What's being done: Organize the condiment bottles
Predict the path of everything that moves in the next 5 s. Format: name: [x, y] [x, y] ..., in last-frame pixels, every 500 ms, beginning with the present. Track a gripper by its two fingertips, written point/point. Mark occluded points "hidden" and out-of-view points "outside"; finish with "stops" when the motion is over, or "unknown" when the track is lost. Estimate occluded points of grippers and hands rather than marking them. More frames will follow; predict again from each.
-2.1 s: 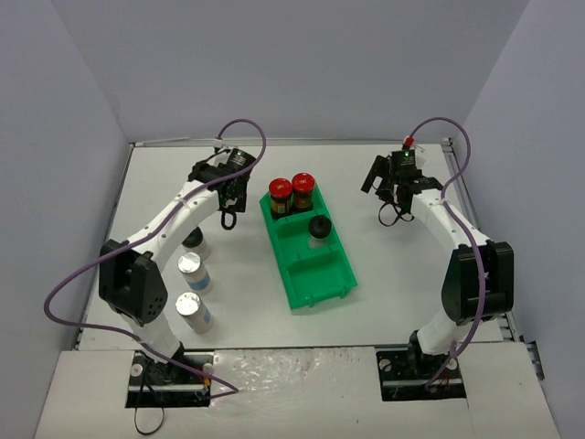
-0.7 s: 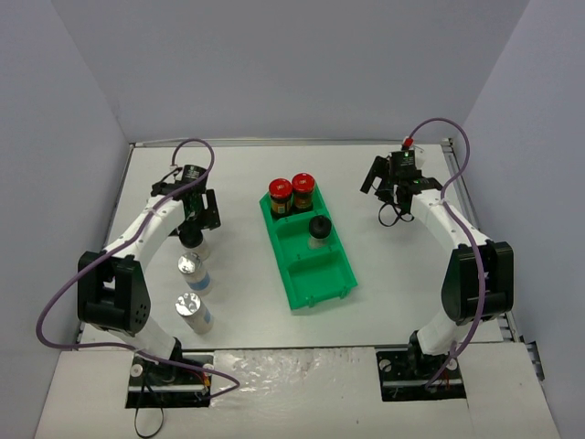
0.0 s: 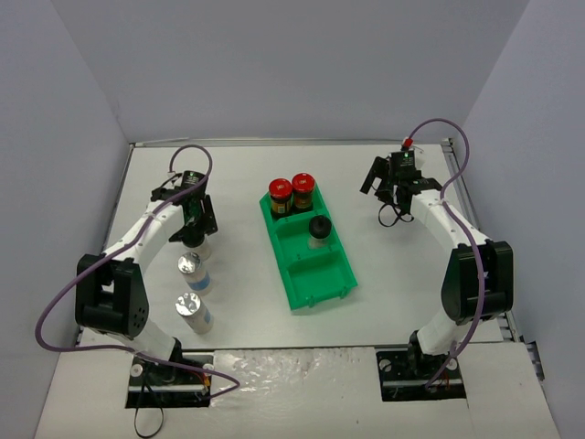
black-capped shaker bottle: [197, 243] [200, 243] [208, 227] [243, 211] [280, 215] [292, 226] [297, 236] stops
robot's left gripper: [184, 238]/[206, 233] [188, 237]/[206, 233] [198, 223]/[215, 219] [239, 197]/[258, 200] [278, 211]/[295, 218] [283, 211]/[300, 219] [292, 227]/[308, 236] [290, 235]/[306, 244] [291, 227]/[307, 235] [290, 227]/[308, 236] [286, 226]/[309, 239]

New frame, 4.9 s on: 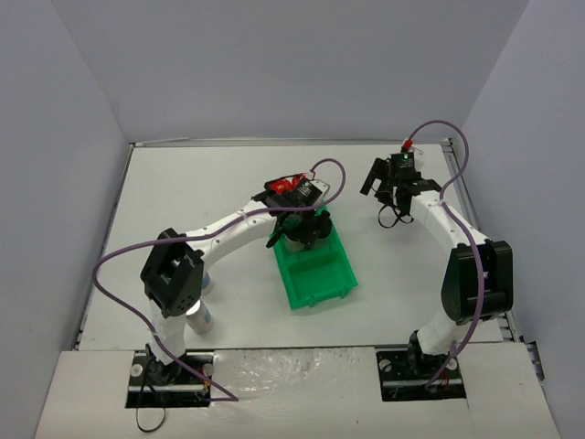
silver-lidded bottle with blue label: [195, 273] [195, 273] [195, 273] [195, 273] [195, 273] [195, 273] [199, 273] [221, 250] [249, 222] [287, 232] [316, 243]
robot's left gripper: [287, 227]/[310, 240] [273, 215]/[298, 227] [199, 219]/[233, 220] [174, 245]/[209, 238] [179, 261]/[212, 252] [181, 269]/[212, 259] [189, 268]/[207, 262] [197, 259]/[215, 254] [229, 208]/[249, 209] [281, 222]/[299, 231] [319, 233]/[334, 245]

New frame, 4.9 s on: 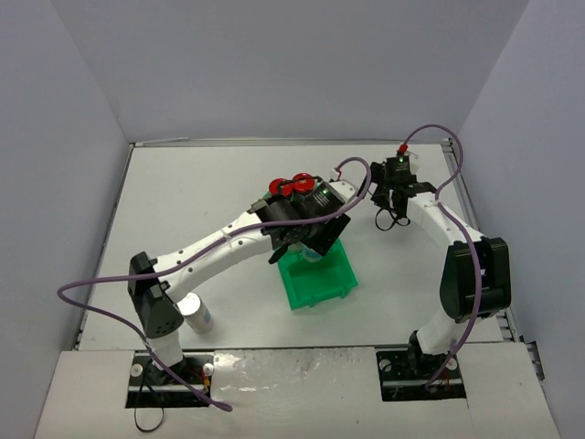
silver-lidded bottle with blue label: [314, 241] [331, 251] [335, 266] stops
robot's left gripper: [311, 232]/[327, 244] [332, 238]/[347, 252] [336, 255]/[349, 269] [337, 258]/[350, 271] [340, 257]/[353, 270] [334, 256]/[353, 275] [317, 240]/[339, 259] [296, 235]/[320, 254] [236, 255]/[265, 262] [194, 276]/[225, 264] [182, 296]/[209, 278]

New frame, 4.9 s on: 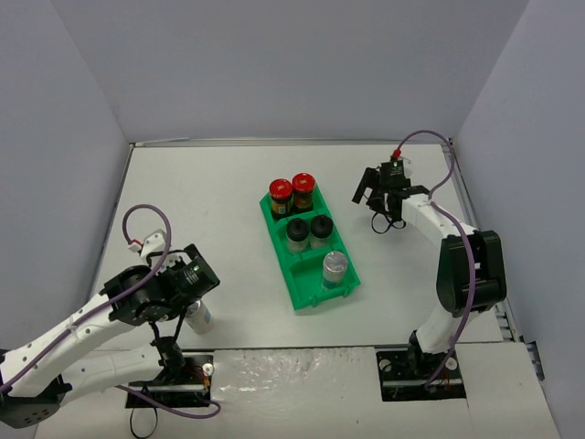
silver-lidded bottle with blue label: [195, 313] [193, 312] [194, 313] [195, 313] [195, 313] [207, 279] [257, 255] [298, 258] [308, 270] [310, 275] [311, 276]
robot's left gripper: [184, 293]/[211, 276] [176, 301]/[200, 280] [171, 297]/[196, 276] [174, 312]/[200, 292] [183, 316]/[201, 304] [191, 286]/[211, 280] [248, 240]/[268, 243] [296, 251]/[314, 261] [303, 265]/[319, 275] [305, 273]/[321, 283] [306, 274]/[322, 283]

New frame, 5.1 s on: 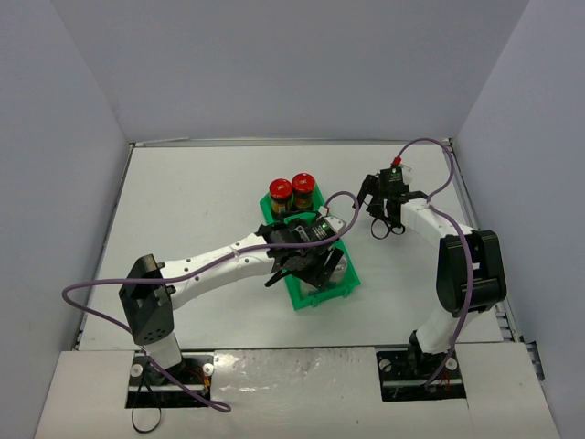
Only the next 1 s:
robot's left gripper: [306, 273]/[324, 284] [302, 266]/[326, 280] [273, 221]/[306, 234]

